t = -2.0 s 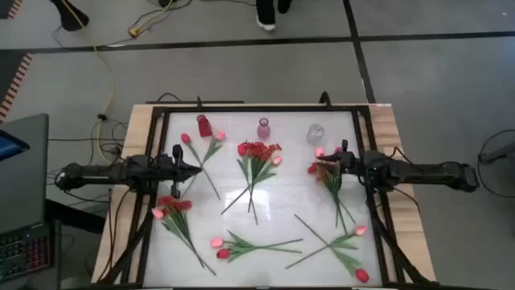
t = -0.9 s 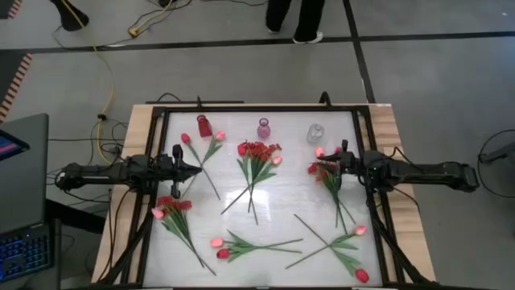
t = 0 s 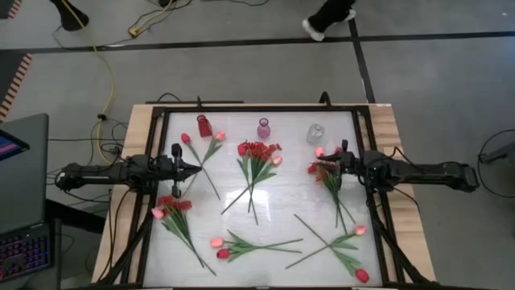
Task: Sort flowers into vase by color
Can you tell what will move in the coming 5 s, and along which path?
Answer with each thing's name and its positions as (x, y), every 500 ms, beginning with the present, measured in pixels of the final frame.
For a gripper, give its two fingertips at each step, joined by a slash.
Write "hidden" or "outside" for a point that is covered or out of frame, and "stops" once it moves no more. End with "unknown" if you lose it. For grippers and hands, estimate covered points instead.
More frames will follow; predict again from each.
robot's left gripper: (202, 169)/(202, 169) (202, 171)/(202, 171) (202, 163)/(202, 163) (200, 169)/(200, 169) (205, 156)/(205, 157) (200, 146)/(207, 153) (196, 150)/(206, 158) (198, 156)/(207, 164) (201, 159)/(209, 165) (201, 161)/(206, 165) (205, 161)/(205, 161)
robot's right gripper: (316, 164)/(317, 159) (316, 164)/(317, 159) (317, 156)/(319, 150) (309, 158)/(310, 152) (297, 158)/(298, 152) (283, 161)/(284, 155) stops

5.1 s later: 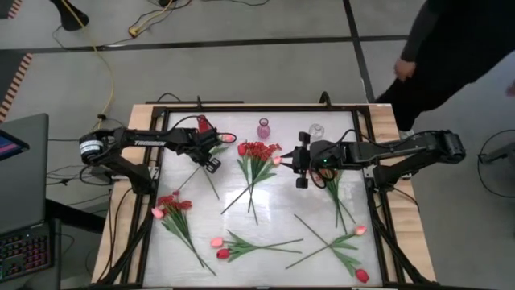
pink tulip: (208, 159) (209, 135) (208, 112) (198, 98) (196, 91) (197, 93) (199, 96) (200, 99) (200, 104) (202, 102) (203, 101)
robot's left gripper: (207, 159)/(207, 159) (214, 145)/(214, 145) (209, 115)/(209, 115) (198, 95)/(198, 95) (196, 90)/(196, 90) (203, 91)/(203, 91) (199, 95)/(199, 95) (200, 106)/(200, 106) (200, 112)/(200, 112) (198, 111)/(203, 113) (199, 119)/(204, 124)

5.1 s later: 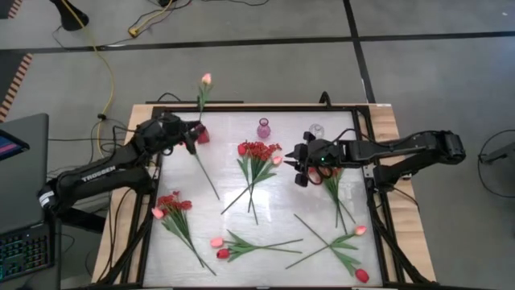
robot's left gripper: (202, 123)/(206, 129) (220, 150)/(222, 158) (236, 178)/(236, 187) (261, 214)/(260, 224) (290, 243)/(288, 254) (312, 256)/(311, 266) (314, 246)/(314, 256) (312, 250)/(313, 259) (311, 250)/(312, 258) stops
robot's right gripper: (284, 162)/(285, 157) (288, 184)/(289, 178) (301, 215)/(302, 210) (316, 242)/(317, 238) (321, 254)/(322, 250) (336, 252)/(336, 248) (336, 251)/(337, 247) (336, 251)/(337, 246) (336, 251)/(336, 246) (329, 248)/(329, 243) (330, 249)/(330, 244)

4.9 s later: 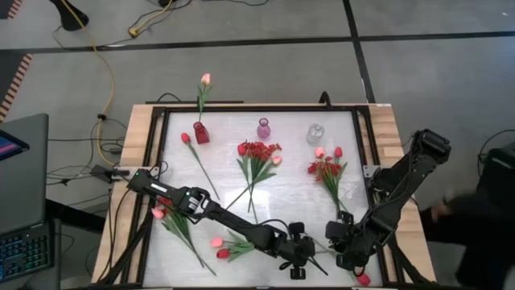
pink tulip: (334, 251) (339, 247) (332, 238) (323, 232) (311, 220) (296, 208) (274, 196) (249, 201) (245, 203) stops
red tulip: (336, 255) (337, 253) (332, 246) (326, 240) (325, 239) stops
robot's left gripper: (311, 254)/(311, 254) (316, 245)/(316, 245) (307, 239)/(307, 239) (300, 231)/(300, 231) (288, 220)/(288, 220) (285, 210)/(285, 210) (259, 192)/(259, 192) (244, 176)/(244, 176) (244, 207)/(244, 207) (240, 207)/(242, 214) (242, 201)/(244, 212)
robot's right gripper: (330, 248)/(330, 244) (330, 249)/(330, 244) (323, 238)/(324, 234) (322, 233)/(323, 228) (320, 233)/(321, 229) (319, 232)/(320, 227) (324, 229)/(324, 224) (317, 226)/(318, 221) (314, 226)/(315, 222) stops

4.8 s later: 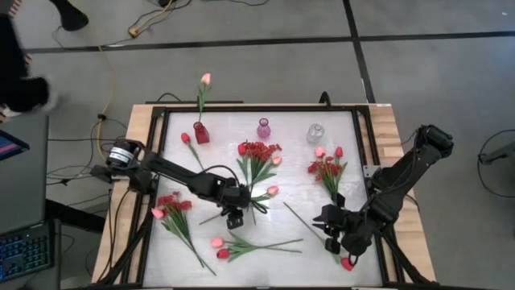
pink tulip: (245, 204) (245, 204) (245, 204) (250, 198) (238, 162) (213, 116) (200, 95) (196, 88) stops
robot's left gripper: (240, 203)/(242, 214) (241, 201)/(243, 212) (241, 203)/(242, 208) (246, 203)/(246, 203) (244, 165)/(244, 165) (210, 116)/(210, 116) (201, 98)/(201, 98) (196, 93)/(196, 93) stops
robot's right gripper: (312, 225)/(313, 220) (313, 224)/(314, 219) (313, 223)/(314, 218) (314, 224)/(315, 219) (314, 224)/(315, 219) (311, 218)/(312, 213) (302, 198)/(303, 193) (300, 190)/(301, 186) stops

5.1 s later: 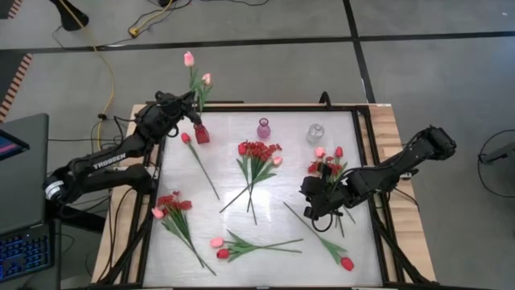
pink tulip: (194, 85) (194, 90) (197, 95) (199, 98) stops
robot's left gripper: (194, 91)/(194, 91) (194, 95)/(194, 95) (198, 104)/(198, 104) (200, 108)/(200, 108) (199, 107)/(200, 108) (195, 108)/(200, 111) (194, 108)/(201, 112) (198, 114)/(204, 121) (206, 134)/(211, 141) (213, 152)/(217, 160) (215, 168)/(218, 177)
robot's right gripper: (299, 191)/(301, 186) (298, 191)/(300, 187) (298, 191)/(299, 187) (298, 191)/(299, 187) (298, 191)/(299, 187) (298, 191)/(299, 187) (298, 191)/(299, 187) (298, 191)/(299, 187) (298, 193)/(299, 188) (295, 190)/(296, 186) (284, 179)/(286, 175)

